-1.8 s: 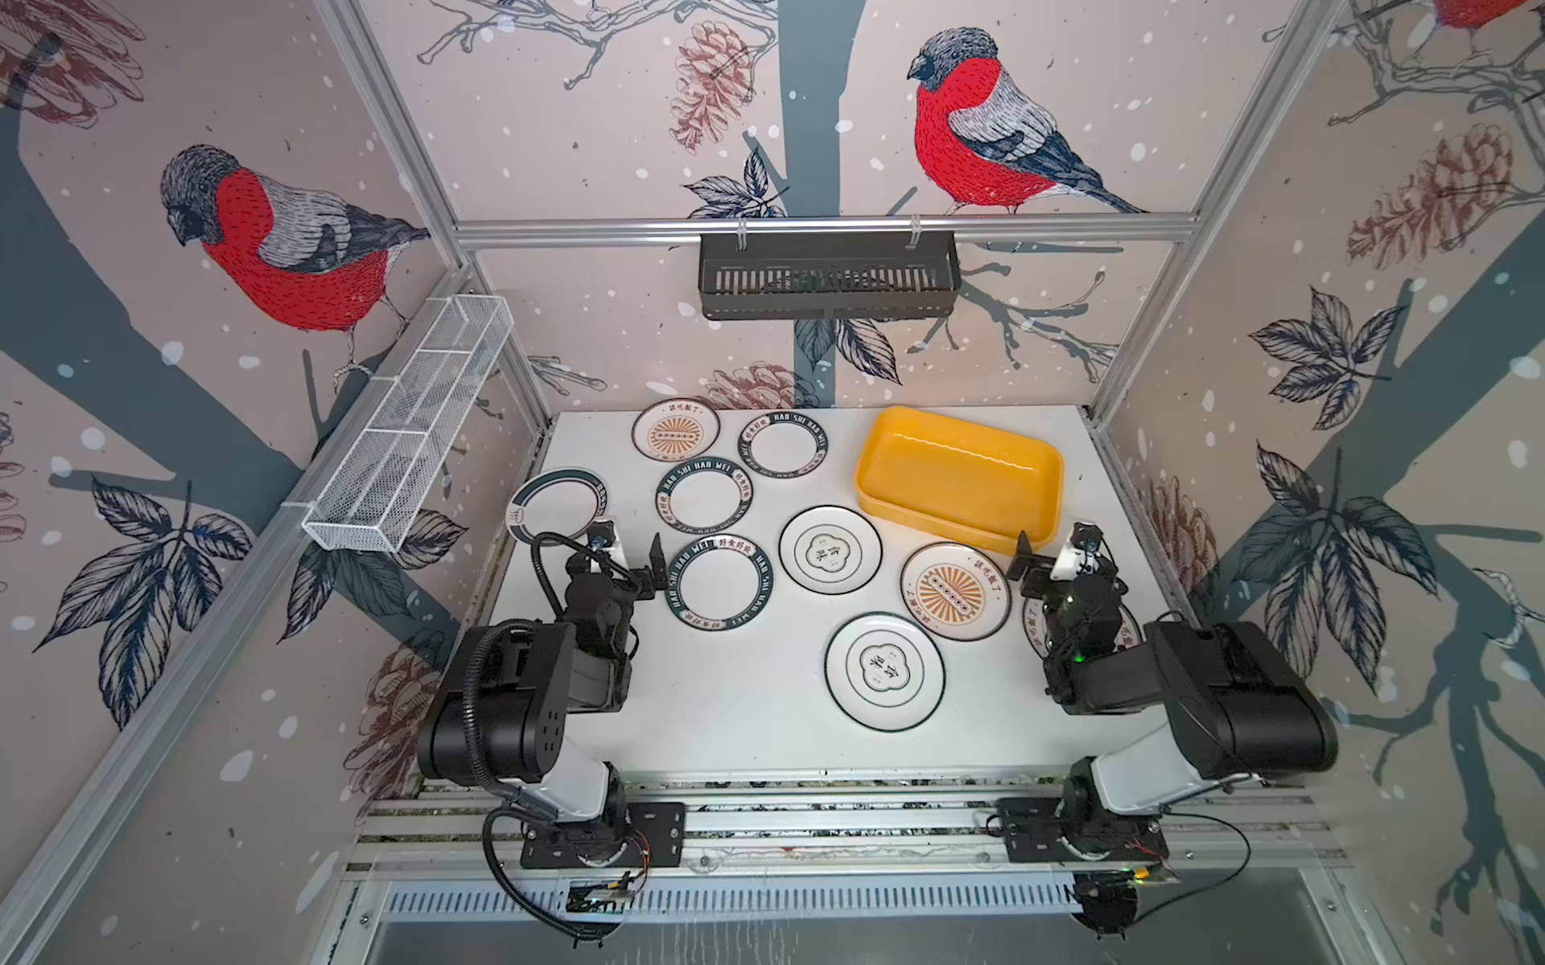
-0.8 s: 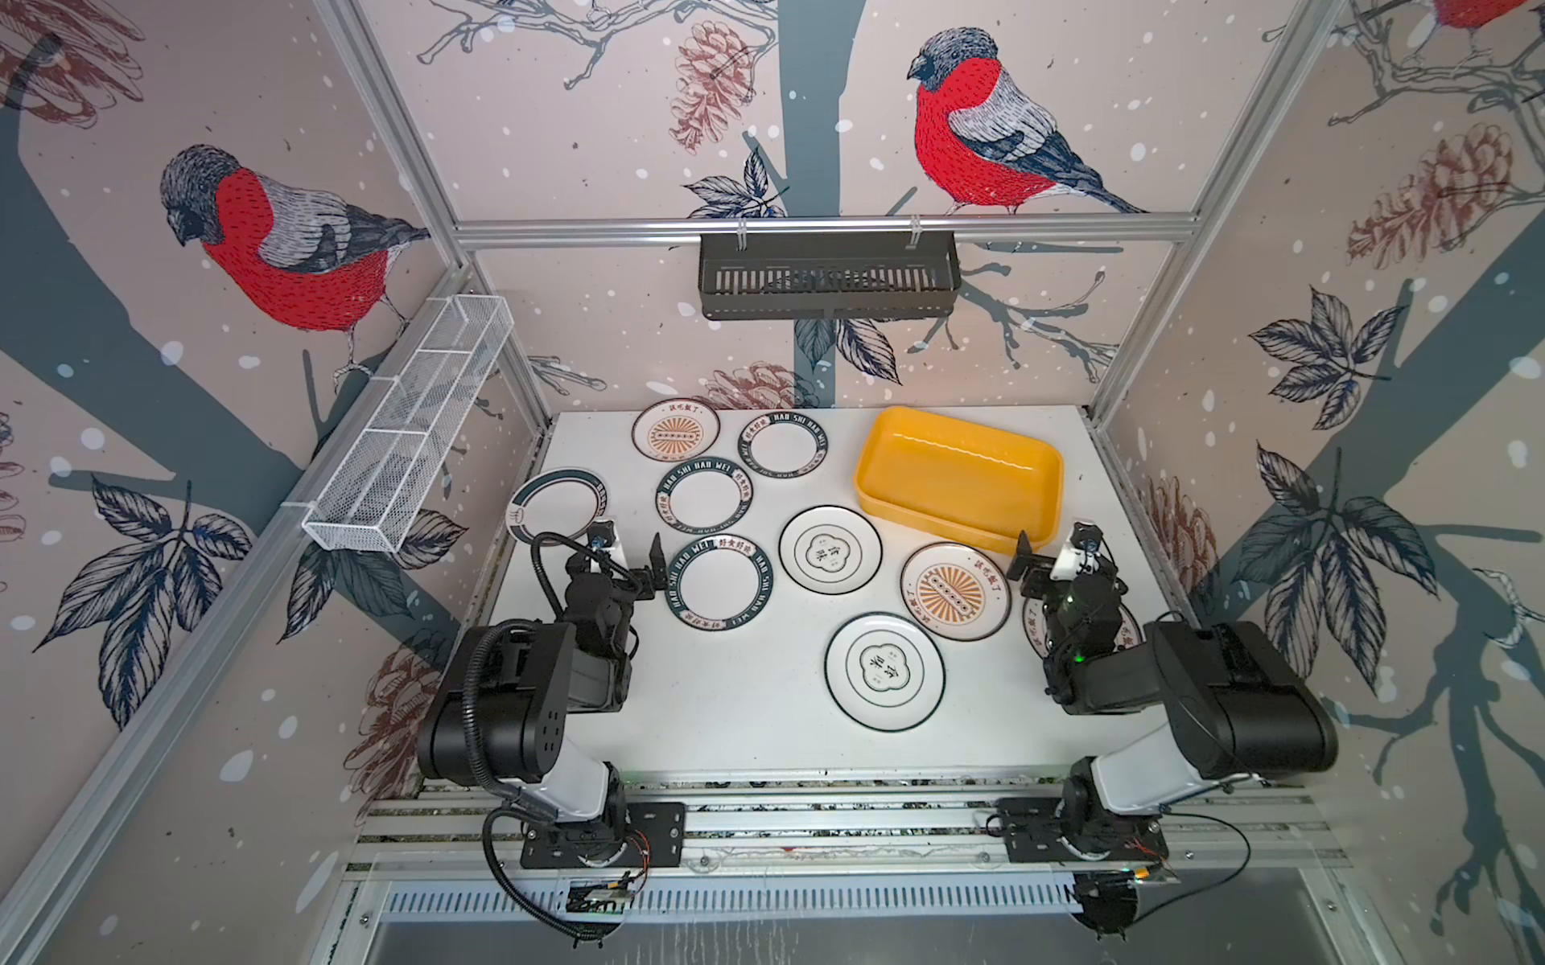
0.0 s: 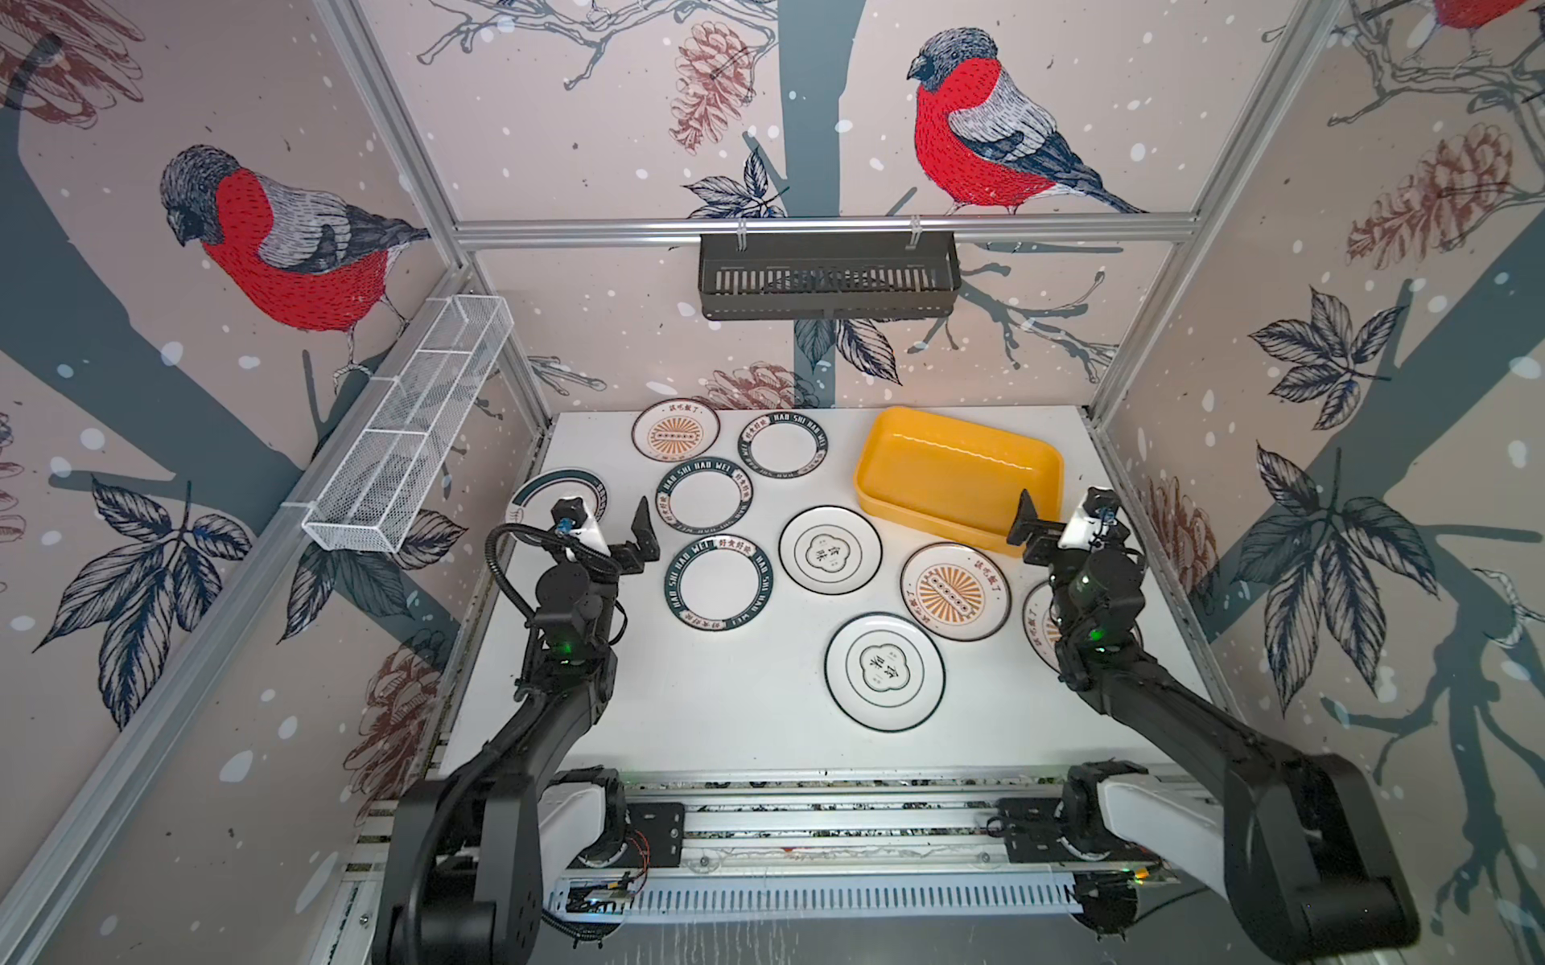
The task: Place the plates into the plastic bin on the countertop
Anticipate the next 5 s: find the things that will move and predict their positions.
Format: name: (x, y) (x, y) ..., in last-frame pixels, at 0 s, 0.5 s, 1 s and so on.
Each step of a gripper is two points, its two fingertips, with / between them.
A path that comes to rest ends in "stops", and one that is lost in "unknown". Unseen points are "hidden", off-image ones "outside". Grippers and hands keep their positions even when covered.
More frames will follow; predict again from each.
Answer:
green-rimmed lettered plate: (719, 581) (719, 581) (719, 581) (719, 581) (719, 581) (719, 581) (733, 579) (732, 554) (738, 529) (759, 521) (773, 523)
robot's left gripper: (582, 505)/(644, 499) (725, 536)/(765, 531) (740, 559)/(773, 539) (649, 595)/(692, 562) (656, 626)/(693, 596) (677, 616)/(694, 601) (686, 599)/(687, 599) (678, 571)/(680, 570) (689, 543)/(690, 541) (706, 537)/(707, 536) (717, 538)/(718, 537)
robot's right gripper: (1022, 491)/(1086, 499) (921, 528)/(959, 530) (914, 522)/(949, 534) (879, 504)/(920, 509) (855, 507)/(896, 508) (853, 511)/(895, 513) (858, 518)/(901, 520) (874, 512)/(910, 518) (853, 526)/(878, 529) (827, 521)/(846, 523) (821, 521)/(832, 523)

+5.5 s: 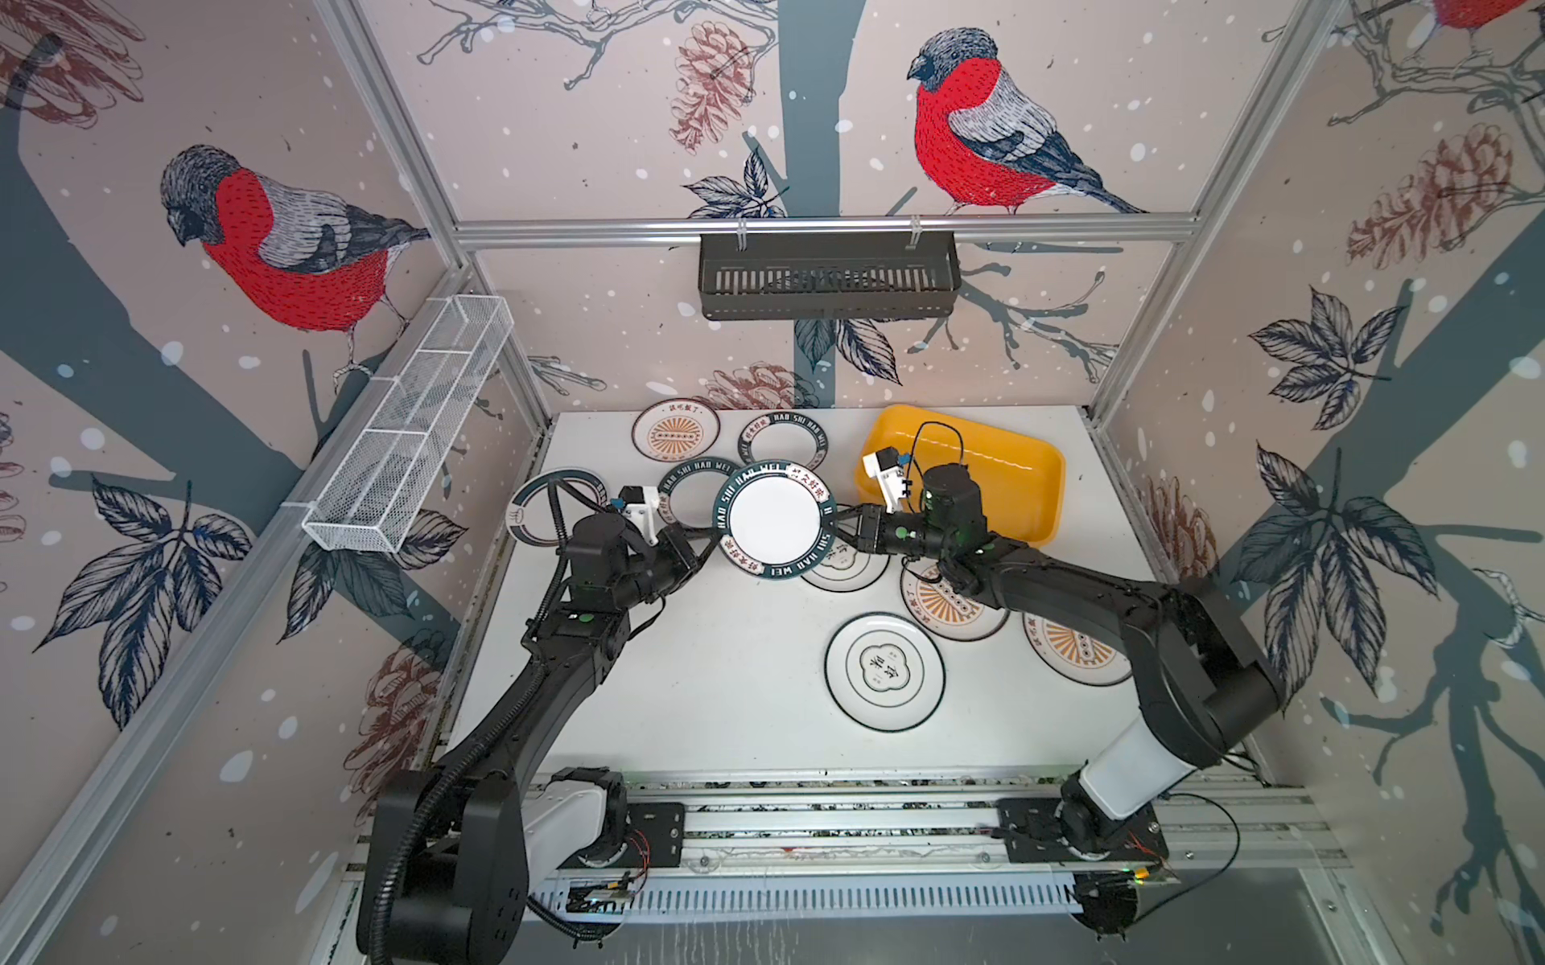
green-rimmed lettered plate: (775, 521) (810, 499) (879, 466) (924, 464) (944, 469) stops
robot's left gripper: (719, 534)/(720, 532) (709, 535)/(731, 516) (732, 535)/(768, 520) (744, 537)/(781, 525) (738, 540)/(776, 527) (739, 544)/(777, 530) (737, 547)/(775, 534) (735, 547)/(773, 533) (735, 548)/(774, 535) (736, 558)/(774, 543) (742, 569)/(780, 553)
robot's right gripper: (823, 521)/(826, 522) (841, 513)/(842, 514) (925, 479)/(925, 479) (984, 476)/(984, 477) (986, 483)/(986, 483) (984, 487)/(985, 488) (982, 485)/(983, 486) (991, 486)/(993, 489) (990, 485)/(1004, 498) (980, 446)/(1002, 461) (942, 478)/(977, 493)

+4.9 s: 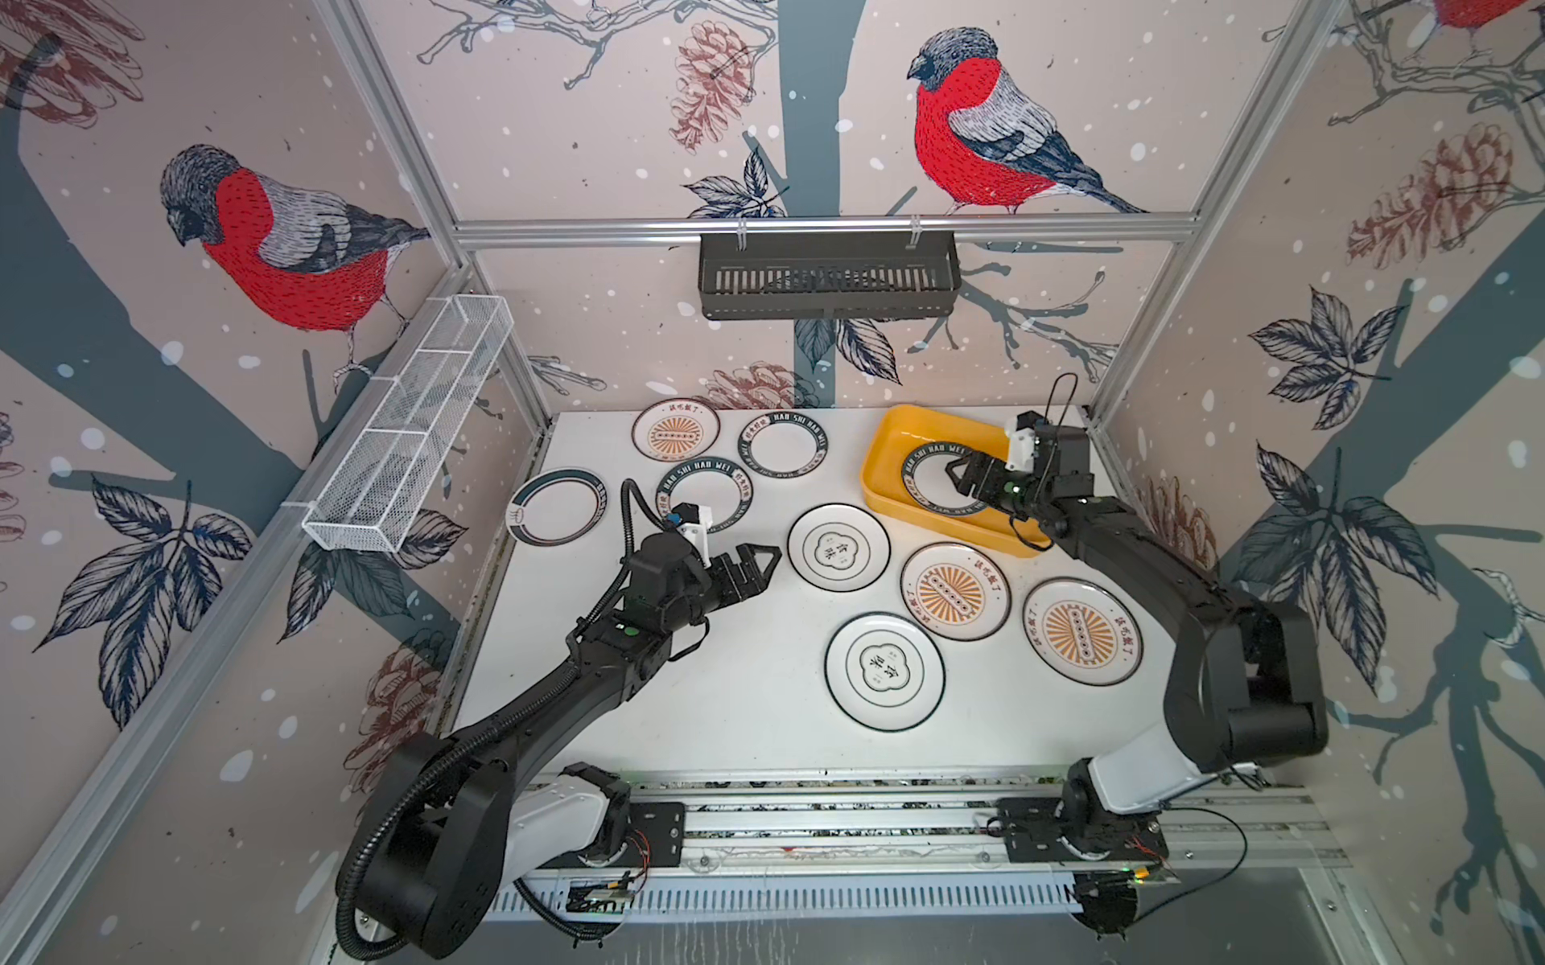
white plate with thin black rim: (884, 671) (884, 671) (884, 671) (884, 671) (884, 671) (884, 671) (880, 667) (892, 615) (909, 551) (924, 496) (932, 480)
robot's left gripper: (740, 568)/(779, 552) (758, 579)/(795, 568) (800, 617)/(839, 619) (806, 622)/(845, 626) (806, 623)/(845, 627) (804, 622)/(844, 626) (804, 620)/(844, 626) (799, 591)/(840, 595) (797, 562)/(839, 562) (811, 545)/(851, 546) (817, 540)/(856, 539)
robot's right gripper: (949, 466)/(981, 481) (916, 550)/(957, 558) (916, 629)/(955, 640) (919, 663)/(951, 673) (922, 673)/(939, 679) (935, 668)/(938, 669) (933, 662)/(934, 663) (937, 613)/(938, 613) (956, 544)/(957, 545) (981, 497)/(981, 497) (987, 484)/(987, 484)

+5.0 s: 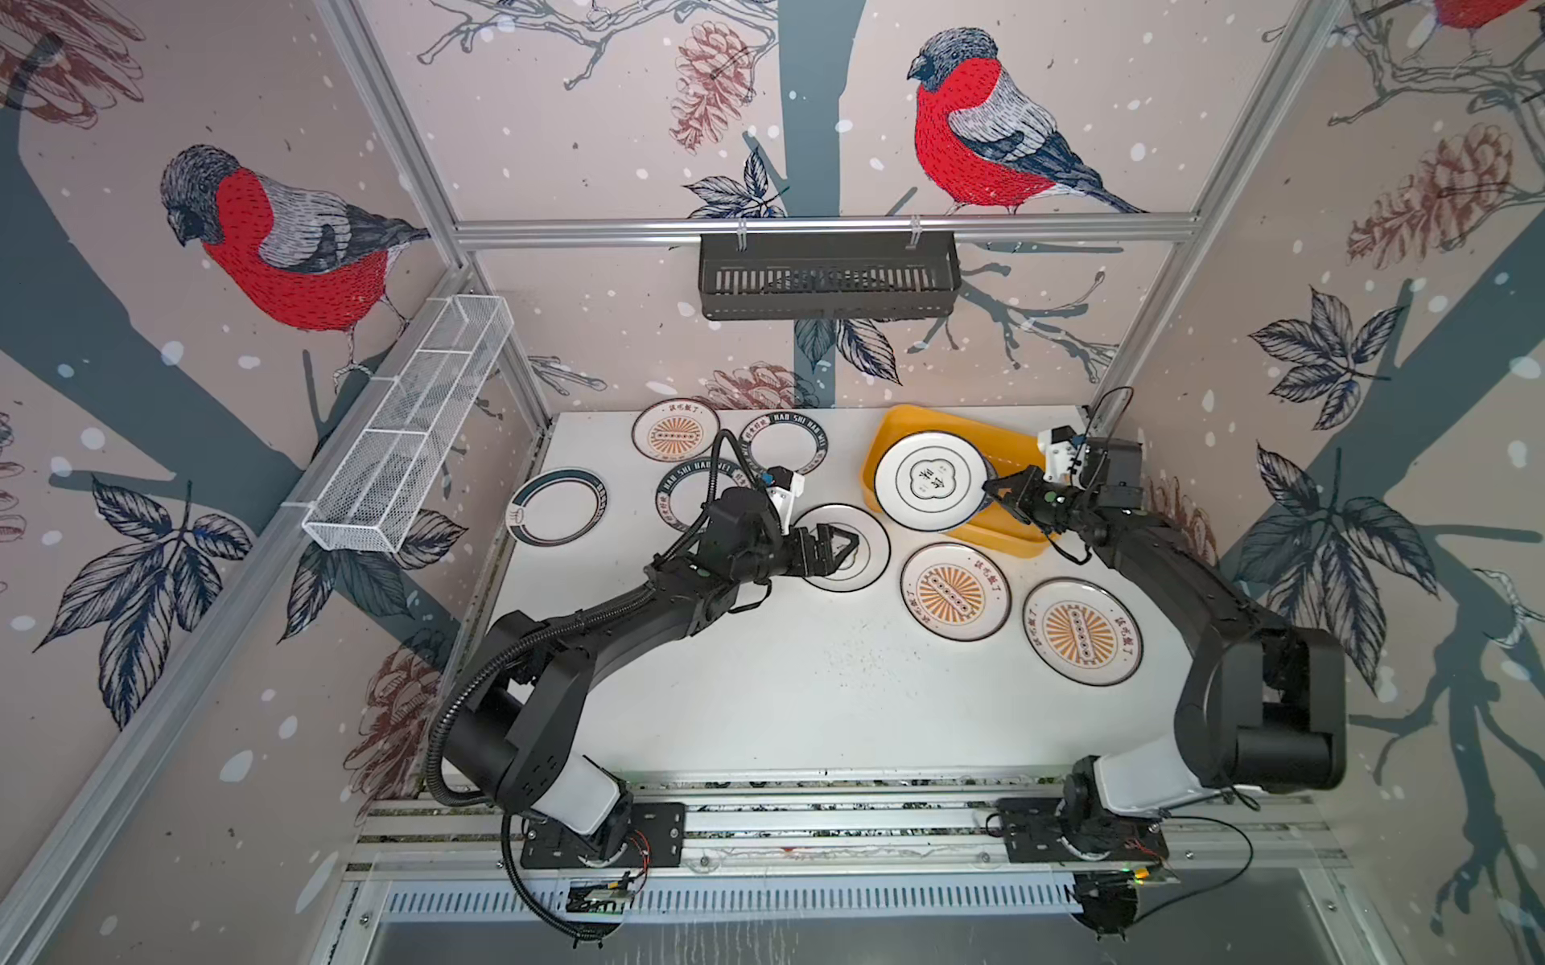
robot's left gripper: (817, 540)/(856, 539) (814, 539)/(854, 538) (809, 540)/(848, 537) (806, 538)/(847, 536) (806, 538)/(846, 535) (806, 538)/(846, 534) (806, 537)/(847, 533) (803, 544)/(844, 539) (785, 548)/(827, 538) (774, 547)/(811, 534) (783, 550)/(810, 539)
robot's right gripper: (987, 484)/(987, 484) (991, 466)/(992, 466) (999, 464)/(999, 464) (998, 472)/(998, 472) (997, 478)/(997, 479) (1001, 479)/(1001, 480) (998, 480)/(1002, 484) (991, 464)/(1006, 477) (964, 474)/(999, 492) (934, 502)/(971, 518) (935, 503)/(973, 521)

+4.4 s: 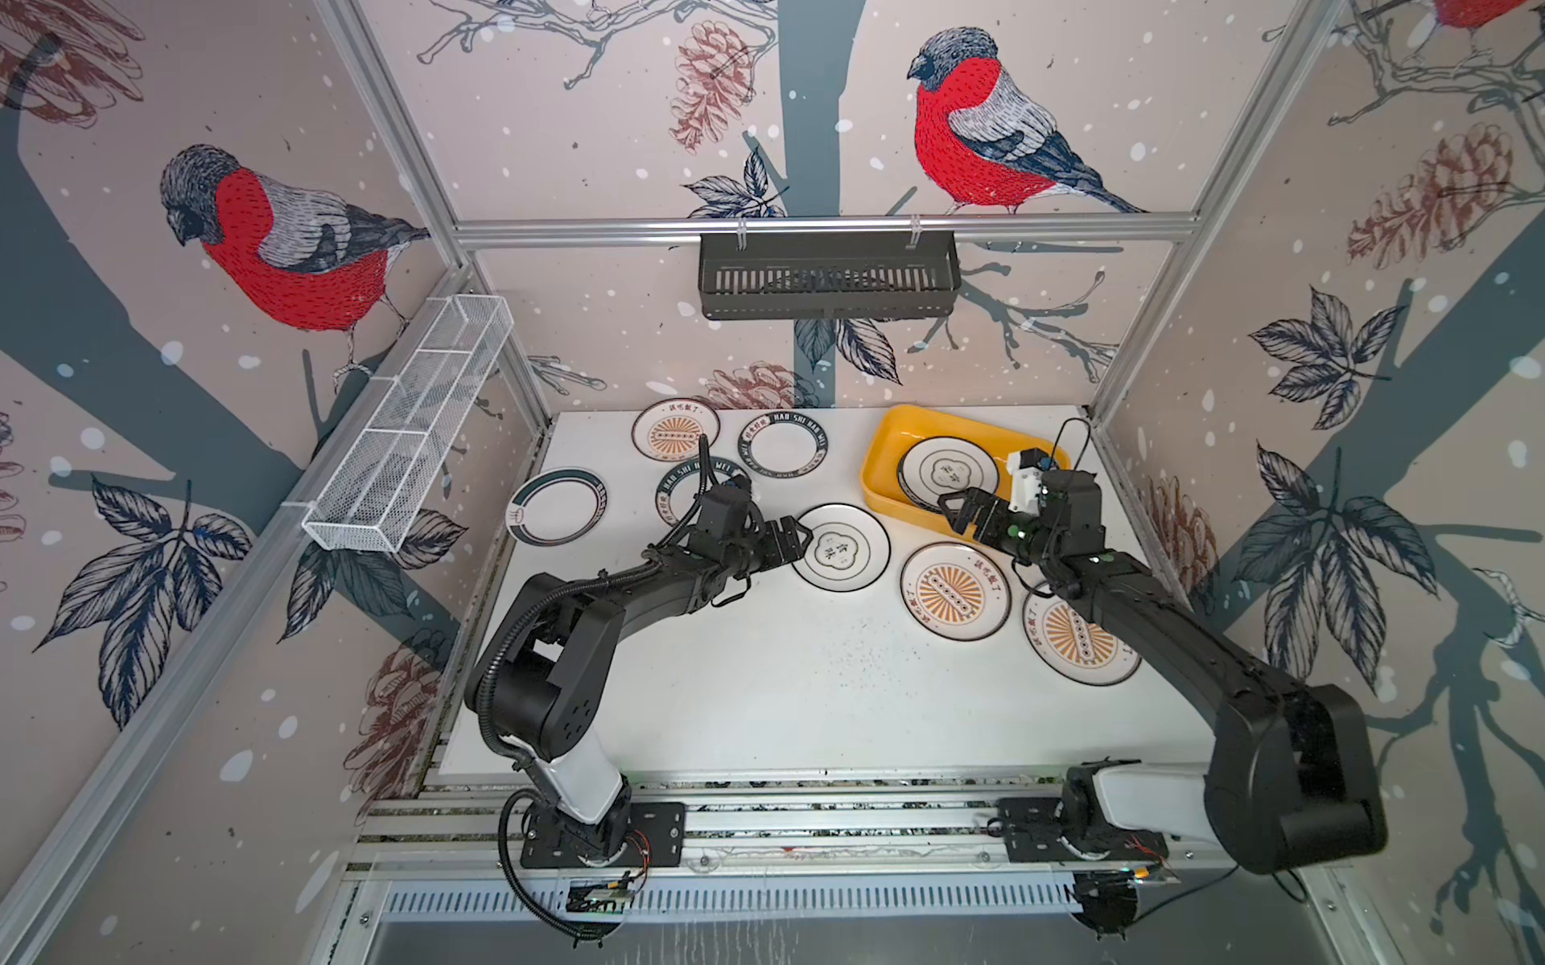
white plate with thin black rim: (838, 548) (838, 548) (838, 548) (838, 548) (833, 551) (827, 534) (829, 519) (835, 514) (838, 516) (852, 507) (871, 486)
robot's left gripper: (774, 548)/(812, 535) (782, 549)/(811, 538) (792, 544)/(809, 537) (795, 544)/(798, 542) (789, 542)/(791, 541) (778, 521)/(779, 521) (778, 506)/(780, 506) (783, 506)/(785, 506) (777, 508)/(792, 501) (746, 511)/(778, 499) (762, 517)/(804, 508)
robot's right gripper: (940, 498)/(978, 516) (934, 503)/(972, 520) (937, 500)/(975, 519) (939, 497)/(979, 516) (936, 495)/(975, 514) (913, 498)/(944, 511) (888, 511)/(908, 516) (888, 513)/(894, 514) (891, 513)/(891, 513) (904, 504)/(904, 504) (918, 491)/(919, 492)

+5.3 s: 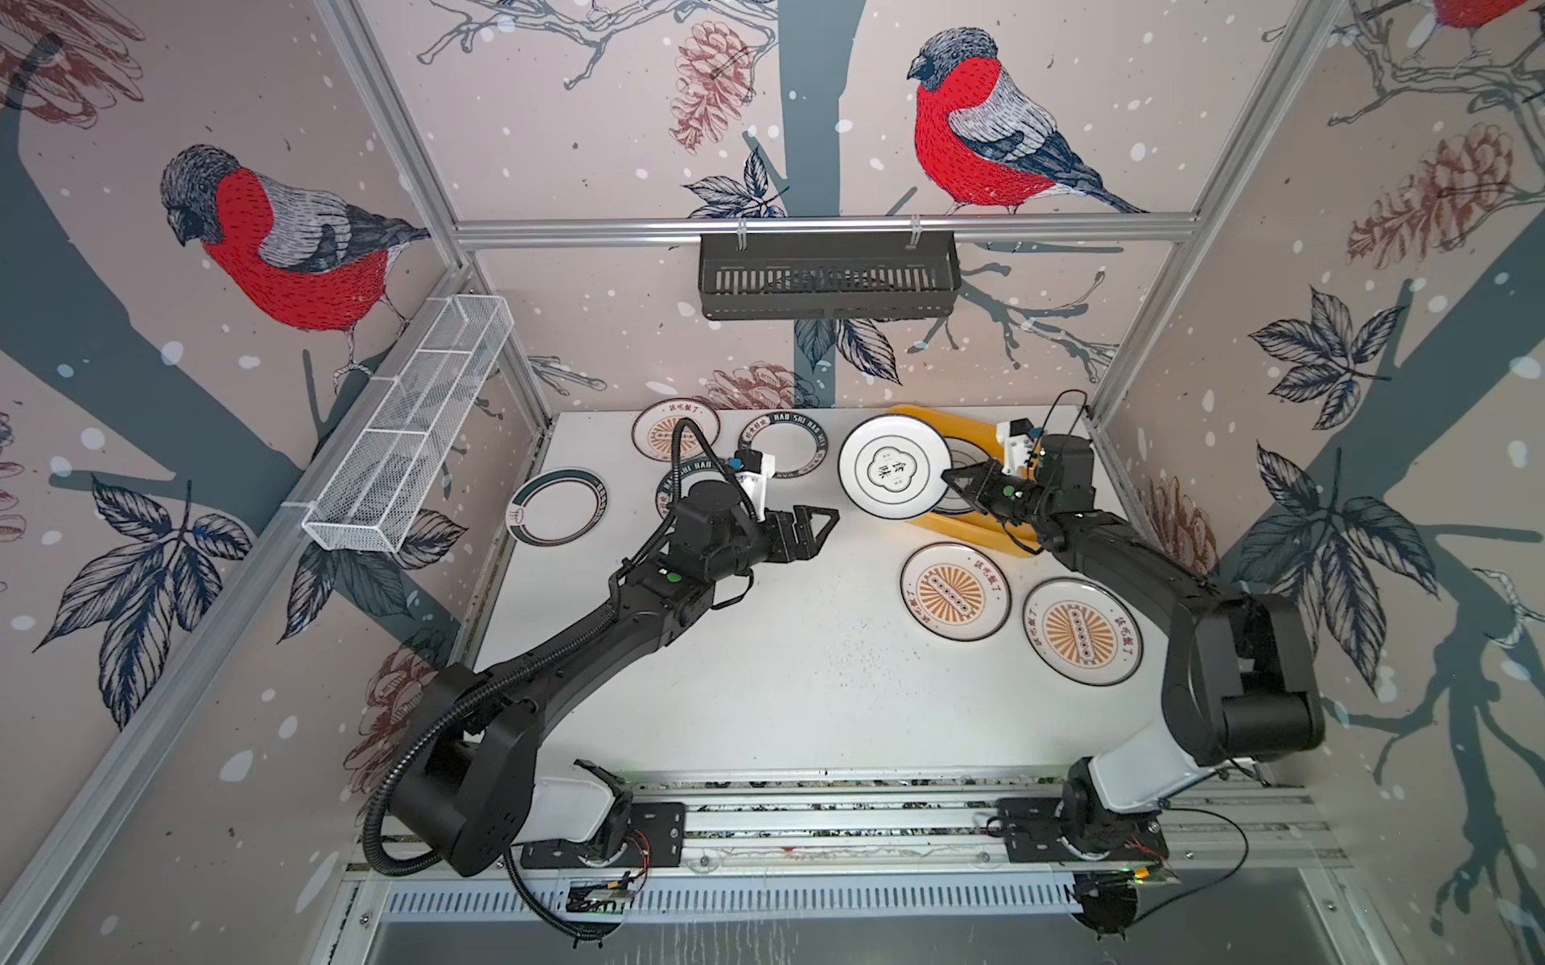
white plate with thin black rim: (893, 466) (942, 449) (948, 455) (954, 461) (954, 470) stops
robot's left gripper: (794, 515)/(836, 514) (805, 505)/(847, 506) (811, 496)/(855, 499) (810, 491)/(854, 494) (802, 498)/(847, 501) (793, 523)/(837, 524) (809, 540)/(851, 539) (858, 555)/(899, 555) (890, 569)/(927, 567) (905, 576)/(933, 573) (912, 578)/(922, 576)
robot's right gripper: (945, 474)/(946, 474) (988, 458)/(989, 459) (999, 466)/(999, 467) (999, 469)/(999, 470) (993, 464)/(1004, 474) (977, 460)/(999, 477) (986, 453)/(1017, 473) (996, 465)/(1037, 486) (1007, 482)/(1051, 503) (1015, 486)/(1060, 510) (1020, 487)/(1065, 511)

